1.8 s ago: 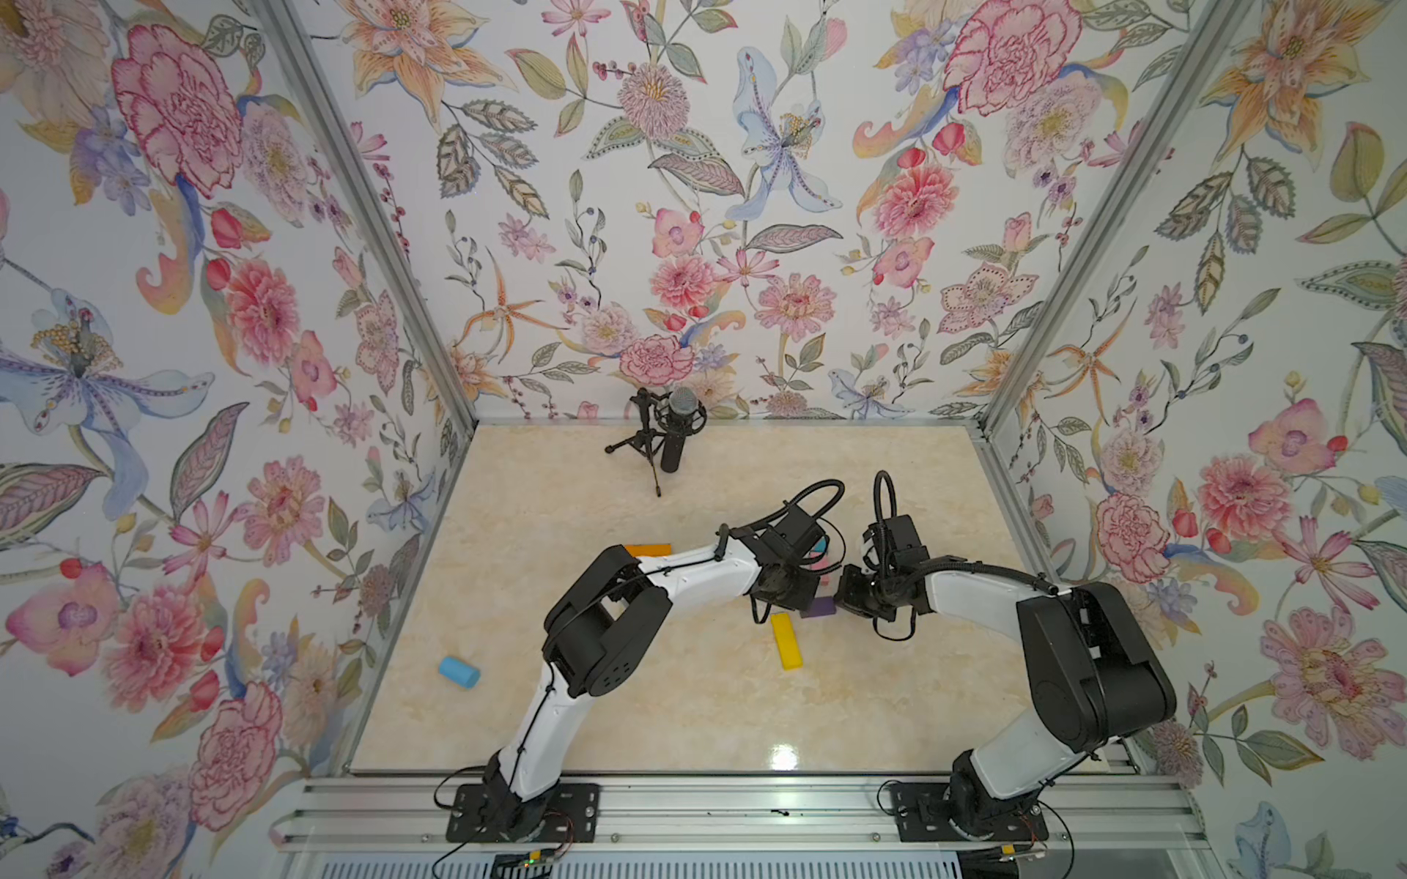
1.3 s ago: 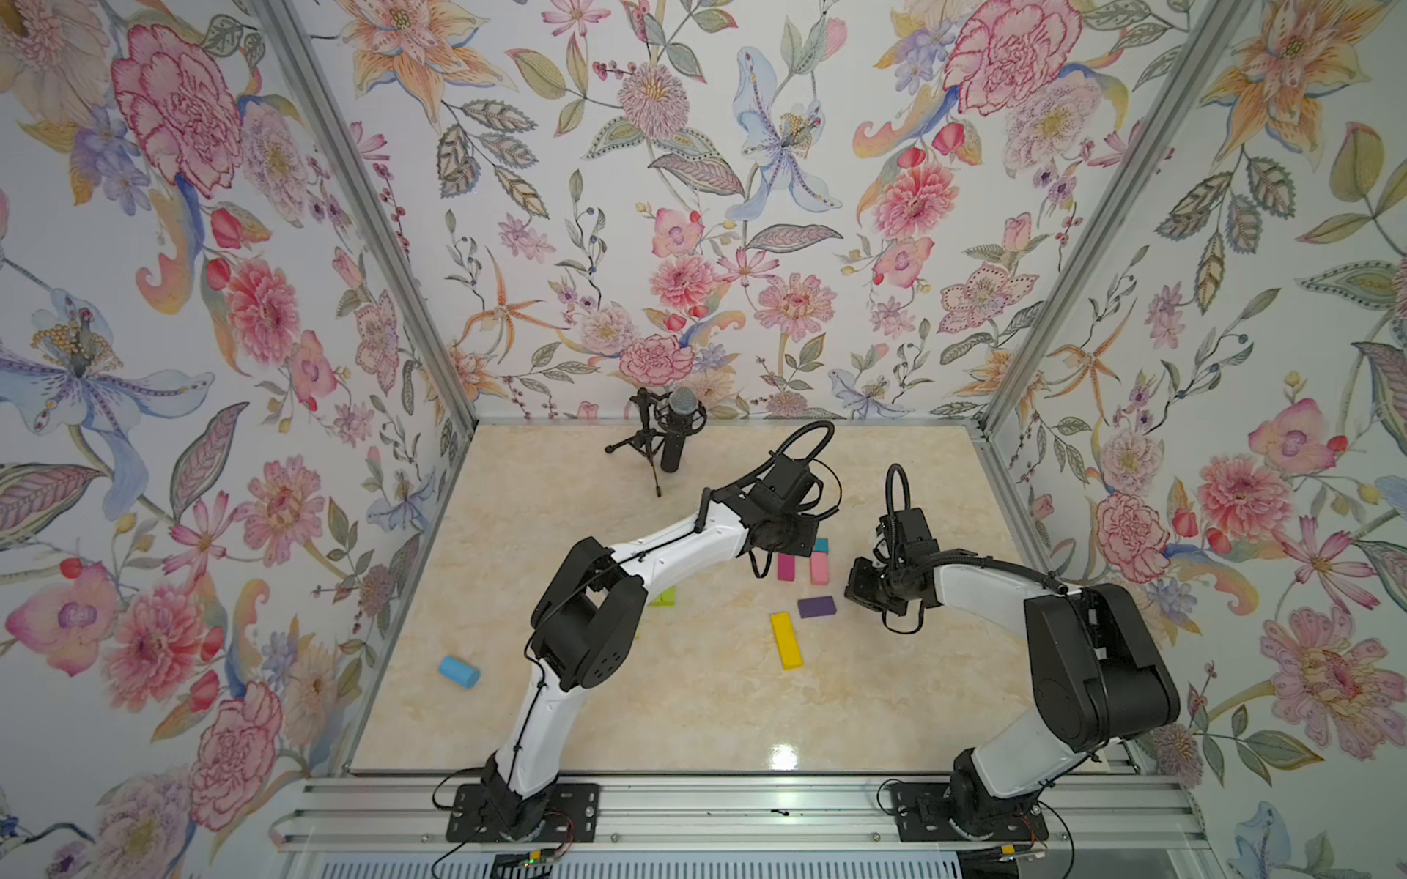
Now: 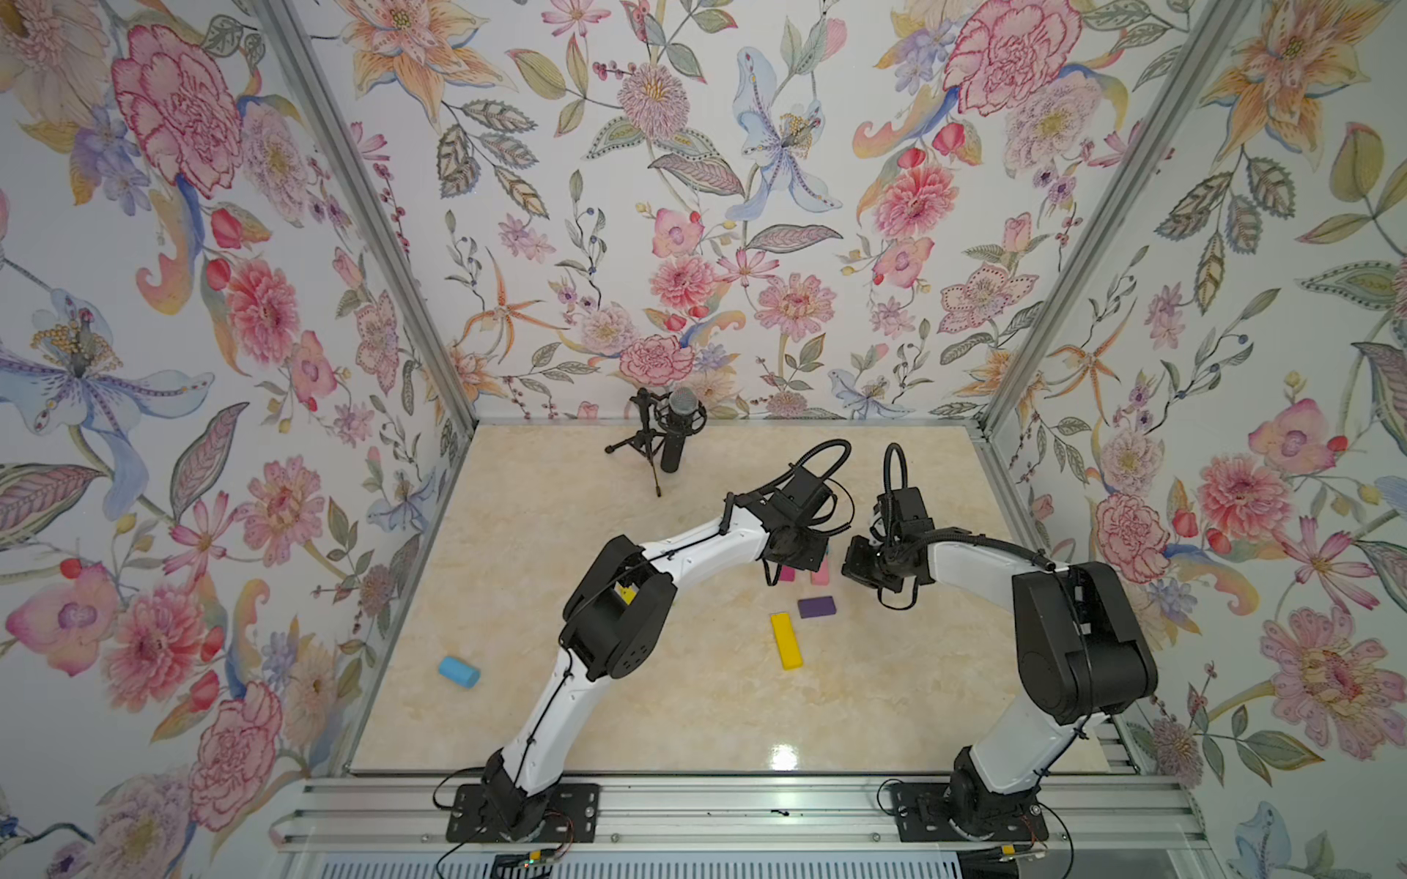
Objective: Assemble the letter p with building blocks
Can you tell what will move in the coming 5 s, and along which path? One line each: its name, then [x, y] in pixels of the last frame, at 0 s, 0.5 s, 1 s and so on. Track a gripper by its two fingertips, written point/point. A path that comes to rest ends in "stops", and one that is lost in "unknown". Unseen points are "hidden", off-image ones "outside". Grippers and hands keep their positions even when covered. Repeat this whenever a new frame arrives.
robot's left gripper: [810, 556]/[810, 556] [809, 567]/[809, 567] [810, 566]/[810, 566] [811, 566]/[811, 566] [809, 567]/[809, 567] [795, 549]/[795, 549] [785, 602]/[785, 602] [795, 611]/[795, 611] [793, 609]/[793, 610] [791, 597]/[791, 597] [795, 593]/[795, 593]
robot's right gripper: [846, 571]/[846, 571] [847, 571]/[848, 571] [844, 569]/[845, 569] [841, 572]/[842, 573] [840, 574]/[840, 574] [850, 574]/[851, 575] [846, 601]/[847, 601] [838, 603]/[838, 603] stops

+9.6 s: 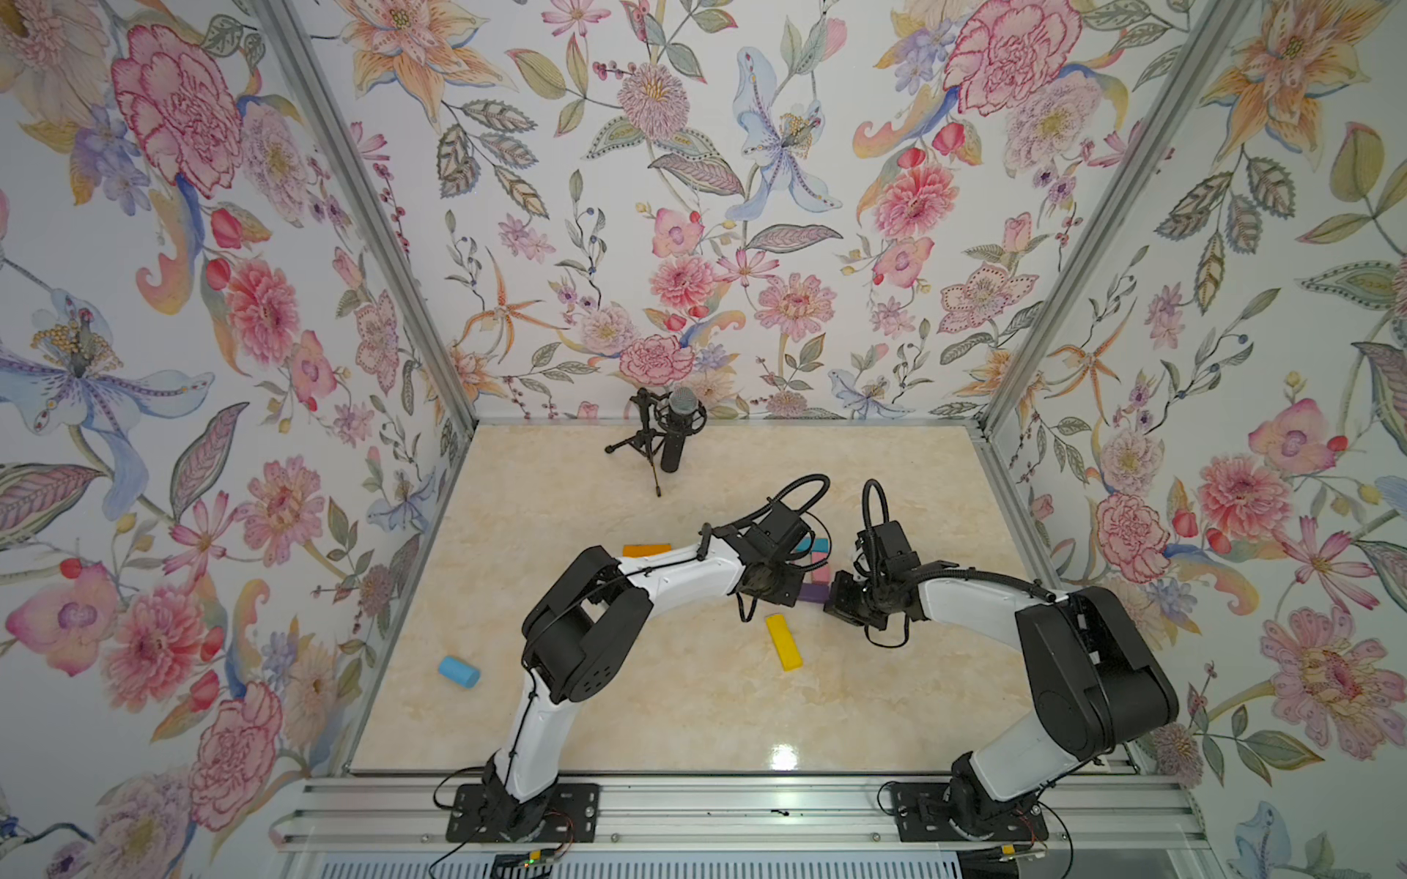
robot's left gripper: [784, 588]/[784, 588] [782, 599]/[782, 599] [783, 601]/[784, 601] [789, 600]/[789, 600] [792, 594]/[792, 595] [789, 589]/[789, 589] [780, 588]/[780, 588] [756, 579]/[756, 579] [742, 587]/[743, 587] [741, 626]/[741, 627] [754, 650]/[755, 650]
robot's right gripper: [827, 609]/[827, 609] [826, 607]/[827, 607] [825, 603]/[825, 604] [841, 599]/[842, 599] [849, 602]/[850, 603] [847, 603]/[847, 604] [839, 607]/[840, 607] [815, 605]/[815, 605] [807, 603]/[808, 603] [817, 609]/[818, 609] [812, 634]/[813, 634]

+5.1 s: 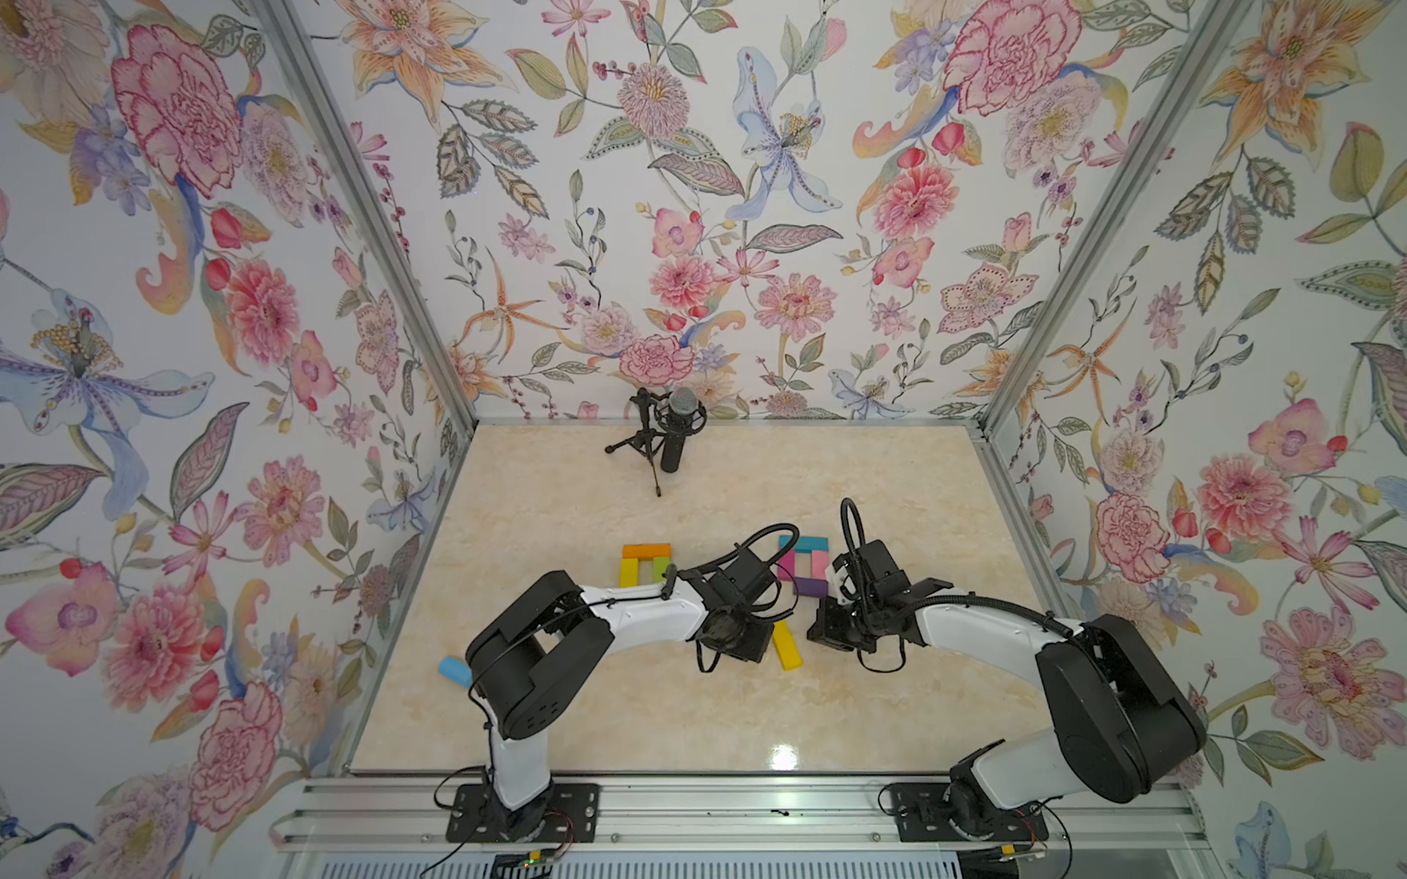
robot's left gripper: [757, 650]/[757, 650] [770, 642]/[770, 642] [765, 622]/[765, 622] [763, 619]/[763, 619] [744, 633]/[744, 633] [753, 637]/[753, 637] [767, 636]/[767, 636] stops

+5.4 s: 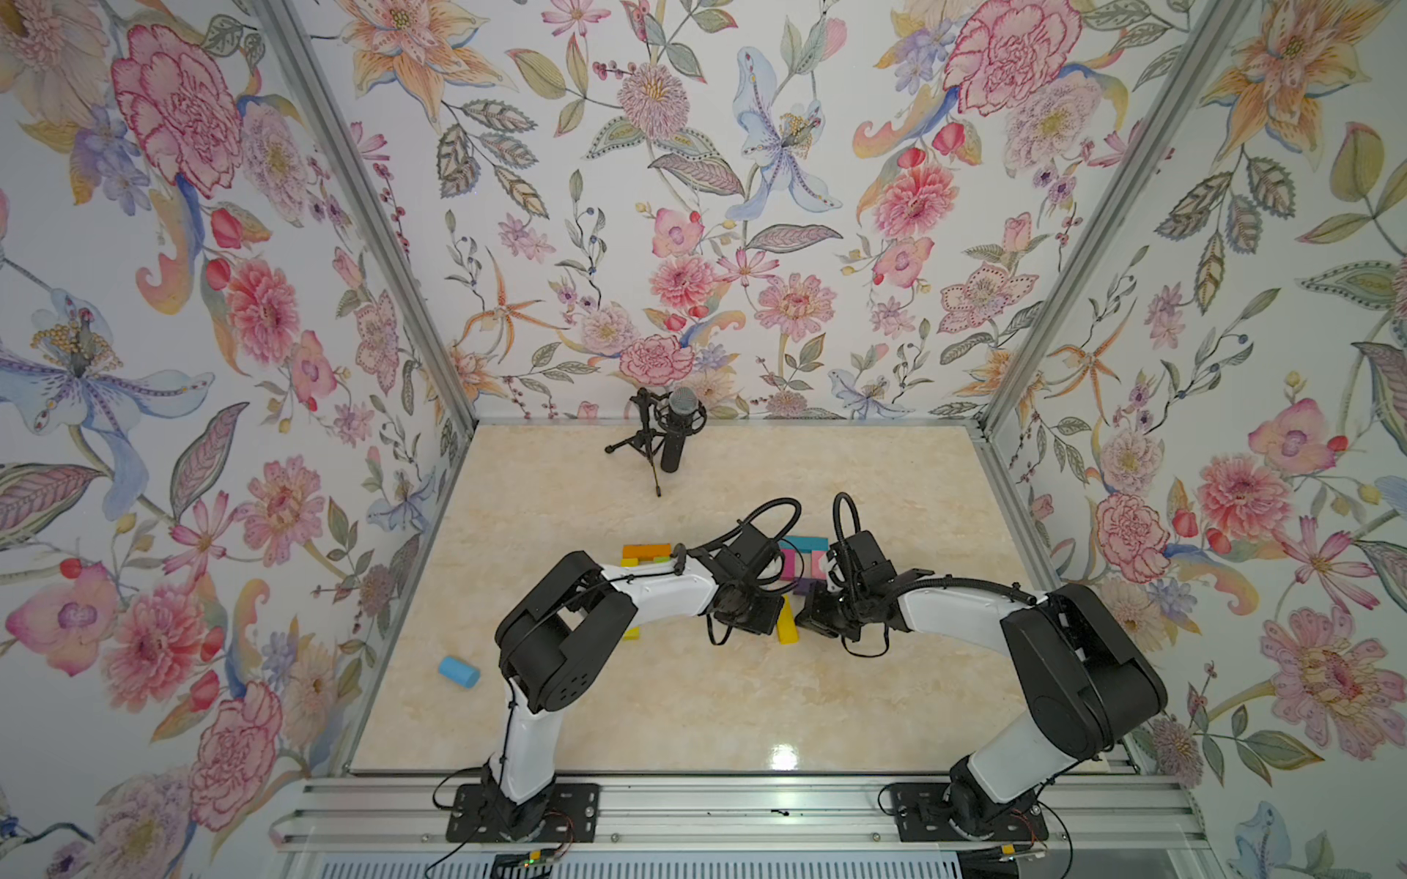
robot's left gripper: [770, 624]/[770, 624] [771, 614]/[771, 614] [768, 610]/[768, 611] [738, 619]/[738, 619] [735, 620]/[735, 620] [733, 617]/[733, 617] [737, 621]/[737, 621] [749, 633]/[749, 633] [763, 633]/[763, 633] [770, 629]/[770, 629] [772, 627]/[772, 627]

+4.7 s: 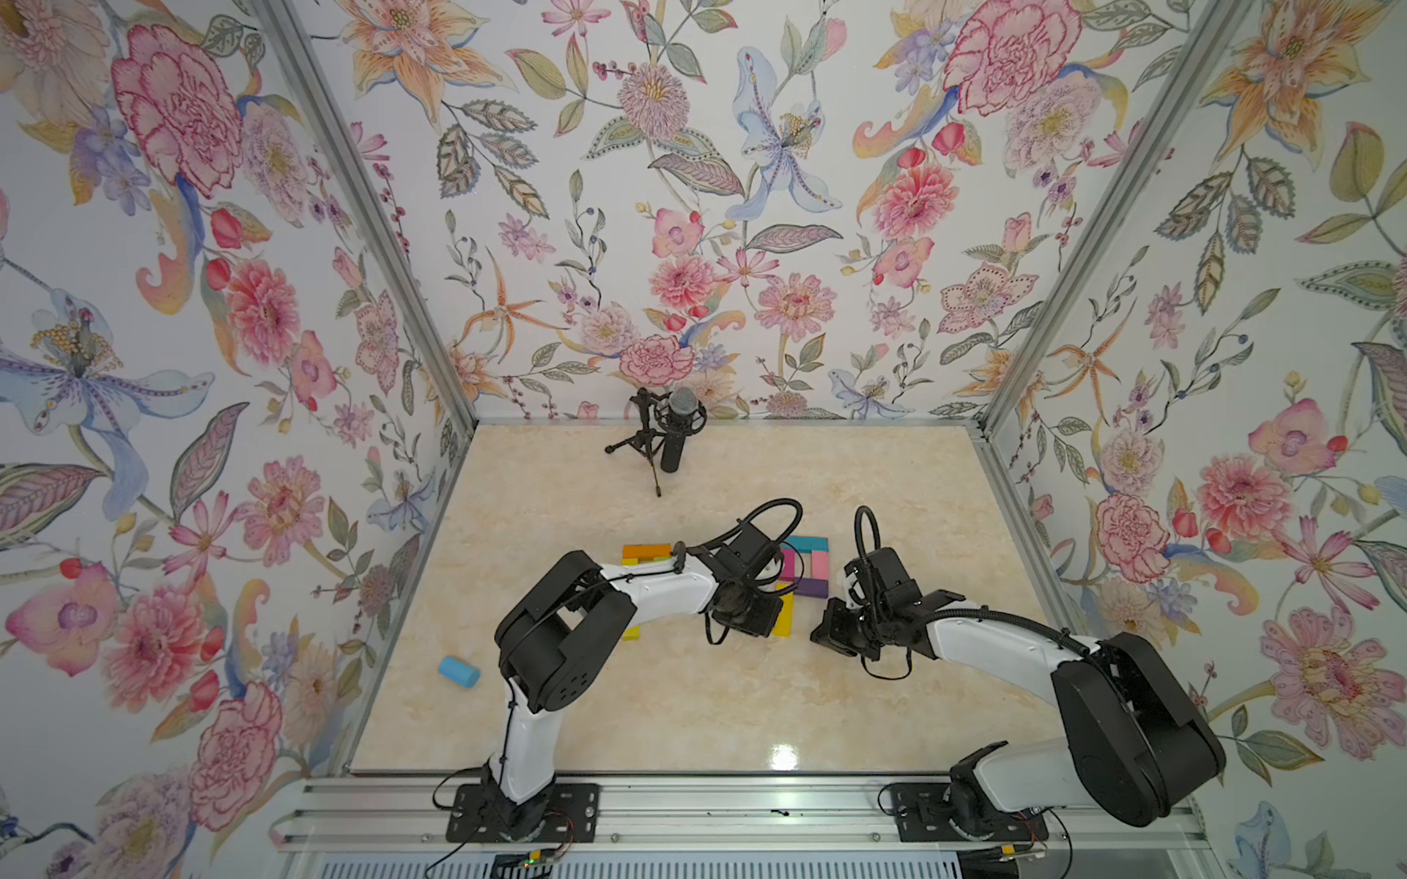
robot's left gripper: [770, 629]/[770, 629] [772, 627]/[772, 627] [772, 627]/[772, 627] [772, 627]/[772, 627] [771, 626]/[771, 626] [770, 625]/[770, 625] [740, 557]/[740, 557] [611, 467]/[672, 466] [440, 531]/[500, 502] [483, 554]/[540, 542] [495, 544]/[553, 537]
robot's right gripper: [813, 638]/[813, 638] [799, 646]/[800, 646] [785, 640]/[785, 640] [782, 636]/[783, 636] [784, 636]/[784, 636] [784, 636]/[785, 636] [803, 560]/[820, 565] [862, 468]/[913, 486] [935, 499]/[990, 519] [925, 522]/[982, 535] [913, 548]/[973, 557]

